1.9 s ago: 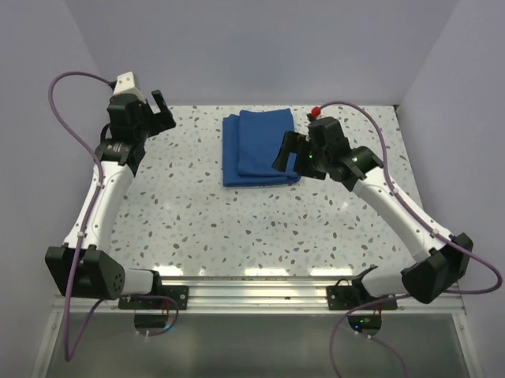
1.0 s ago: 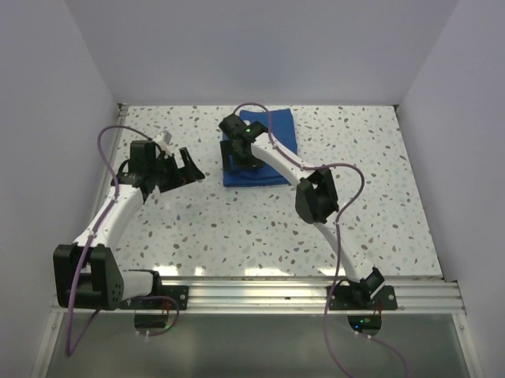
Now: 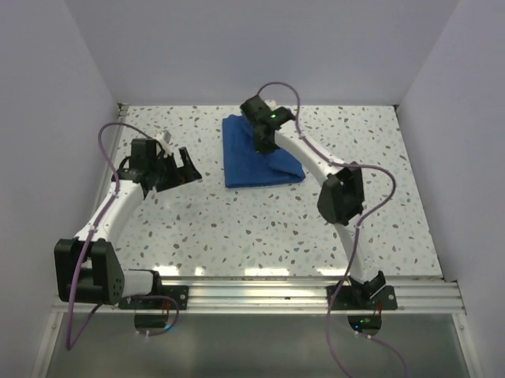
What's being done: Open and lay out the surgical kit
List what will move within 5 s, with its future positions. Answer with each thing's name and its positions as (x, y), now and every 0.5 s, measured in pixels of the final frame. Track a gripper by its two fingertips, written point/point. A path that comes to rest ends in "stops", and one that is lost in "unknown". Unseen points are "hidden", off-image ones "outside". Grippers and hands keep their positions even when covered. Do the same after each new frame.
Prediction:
blue surgical drape: (261, 151) (290, 151) (296, 150) (296, 150) (296, 150) (271, 152) (264, 152) stops
robot's left gripper: (178, 184)/(200, 177) (202, 158)/(228, 156) (267, 162)/(292, 166) (274, 174)/(288, 178) (272, 165)/(272, 165) (158, 169)/(184, 161) (156, 192)/(183, 183) (167, 200)/(190, 189) (178, 179)/(178, 179) (154, 181)/(154, 181) (152, 189)/(153, 188)
robot's right gripper: (266, 151)/(267, 151) (341, 154)/(367, 160) (348, 158)/(374, 168) (349, 167)/(376, 178) (349, 162)/(375, 174) (336, 123)/(360, 136) (333, 121)/(354, 134) (340, 120)/(356, 136) (337, 121)/(354, 137) (345, 117)/(363, 131) (352, 119)/(366, 131)

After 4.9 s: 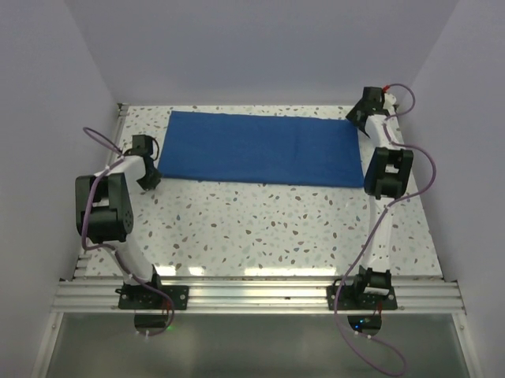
blue surgical drape: (262, 150) (262, 150) (262, 150) (262, 150) (262, 150) (261, 151) (268, 160) stops
robot's left gripper: (152, 187)/(153, 187) (152, 195)/(152, 195) (151, 198)/(151, 198) (140, 203)/(157, 193) (132, 185)/(156, 170) (137, 182)/(159, 166) (147, 181)/(168, 166) (180, 161)/(199, 147) (196, 138)/(210, 123) (208, 130)/(208, 130) (204, 138)/(204, 138)
robot's right gripper: (352, 120)/(366, 132) (350, 118)/(359, 125) (352, 121)/(353, 122) (351, 125)/(351, 125) (331, 117)/(331, 117) (300, 183)/(300, 183) (353, 244)/(356, 245) (309, 212)/(334, 222) (306, 208)/(332, 215) (297, 216)/(323, 217) (281, 238)/(305, 231)

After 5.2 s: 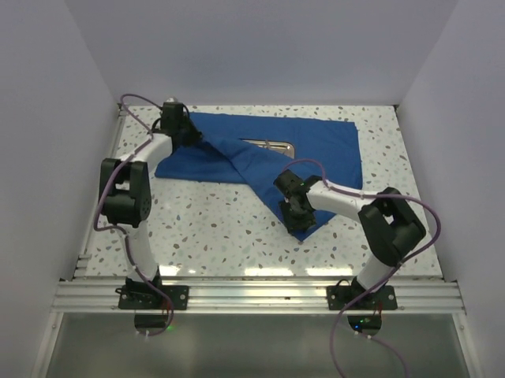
blue surgical drape: (268, 161) (268, 161) (262, 172) (257, 193) stops
robot's left gripper: (203, 137)/(203, 137) (198, 144)/(198, 144) (192, 203)/(192, 203) (175, 242)/(198, 227) (176, 198)/(200, 186) (174, 207)/(195, 196) (180, 217)/(202, 205) (189, 146)/(211, 135) (216, 158)/(229, 152) (224, 150)/(235, 146) (226, 155)/(233, 153)
robot's right gripper: (291, 234)/(302, 231) (308, 231)/(308, 231) (340, 225)/(341, 225) (325, 205)/(357, 215) (318, 195)/(343, 206) (325, 154)/(342, 166) (314, 136)/(332, 146) (316, 134)/(333, 144) (289, 151)/(293, 153) (296, 161)/(304, 163) (290, 162)/(297, 164)

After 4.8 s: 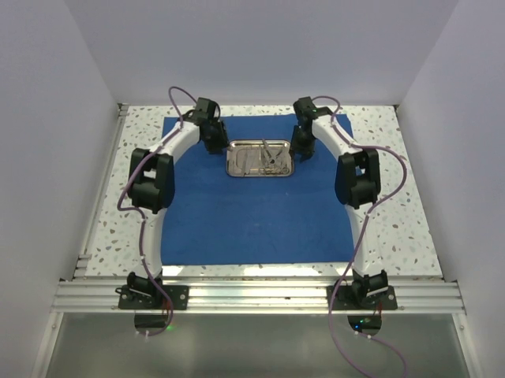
steel instrument tray: (260, 158) (260, 158) (261, 164) (263, 183) (262, 204) (261, 212) stops
ring-handled steel forceps: (269, 154) (269, 154) (271, 160) (274, 177) (272, 197) (271, 205) (271, 205) (271, 205) (271, 204) (270, 187) (286, 153)
ring-handled steel forceps: (267, 161) (267, 161) (268, 167) (269, 187) (267, 207) (267, 216) stops
steel tweezers: (262, 160) (262, 160) (263, 165) (264, 185) (262, 205) (261, 213) stops
steel tweezers: (257, 160) (257, 160) (258, 165) (260, 185) (258, 205) (257, 213) stops
robot's left gripper: (224, 153)/(232, 150) (229, 158)/(229, 158) (229, 158)/(229, 158) (230, 181)/(230, 181) (224, 212)/(226, 212) (207, 194)/(232, 191) (209, 186)/(228, 184) (204, 185)/(223, 182) (200, 185)/(220, 183) (200, 181)/(220, 179) (195, 182)/(216, 179)
robot's right gripper: (293, 159)/(300, 161) (294, 163)/(294, 163) (294, 164)/(294, 164) (300, 189)/(300, 189) (296, 216)/(307, 217) (282, 180)/(304, 181) (274, 195)/(280, 194) (269, 196)/(274, 195) (269, 202)/(273, 201) (267, 186)/(269, 185) (285, 138)/(287, 138)

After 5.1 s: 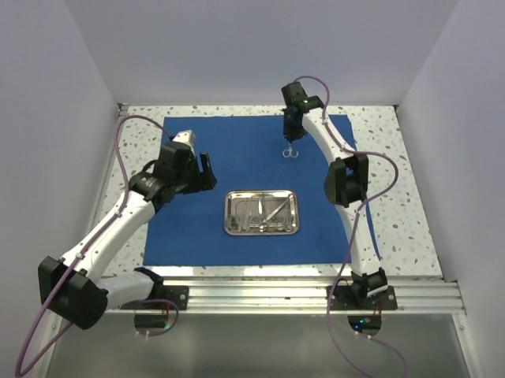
ring-handled steel forceps: (267, 216) (267, 216) (267, 216) (267, 216) (267, 216) (261, 208) (281, 153) (295, 153) (298, 157) stops
robot's left gripper: (194, 184)/(215, 181) (191, 187)/(212, 182) (195, 191)/(215, 188) (192, 195)/(212, 192) (192, 195)/(212, 192) (192, 195)/(212, 192) (193, 196)/(212, 193) (193, 200)/(212, 197) (202, 202)/(220, 200) (239, 201)/(252, 202) (255, 204)/(265, 204)
robot's right gripper: (289, 139)/(291, 139) (279, 140)/(303, 140) (250, 197)/(263, 195) (260, 208)/(266, 207) (262, 211)/(264, 211) (260, 201)/(262, 201) (281, 147)/(284, 148) (288, 147)/(303, 150) (297, 159)/(313, 162) (295, 200)/(309, 201) (304, 210)/(317, 211)

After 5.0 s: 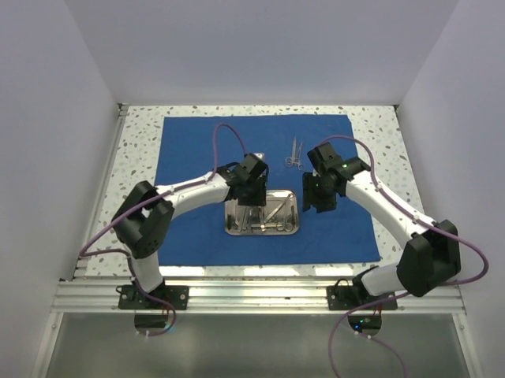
steel tweezers: (261, 213) (260, 215) (261, 214) (259, 209) (264, 150) (247, 150) stops
steel tweezers: (257, 213) (260, 213) (264, 213) (264, 213) (264, 213) (264, 213) (264, 213) (266, 214) (270, 209) (251, 158) (247, 151)
robot's left gripper: (254, 204)/(265, 204) (264, 202)/(267, 202) (257, 204)/(264, 204) (262, 199)/(262, 199) (263, 135)/(263, 135) (241, 144)/(258, 143) (244, 167)/(257, 168) (264, 206)/(275, 208) (271, 202)/(271, 202) (255, 136)/(255, 136) (240, 140)/(258, 139)
robot's right gripper: (304, 210)/(317, 211) (309, 214)/(322, 214) (310, 214)/(322, 214) (310, 214)/(322, 214) (312, 215)/(323, 215) (319, 221)/(330, 221) (313, 219)/(323, 219) (313, 220)/(323, 220) (316, 222)/(326, 221) (318, 221)/(327, 221) (320, 224)/(329, 223)

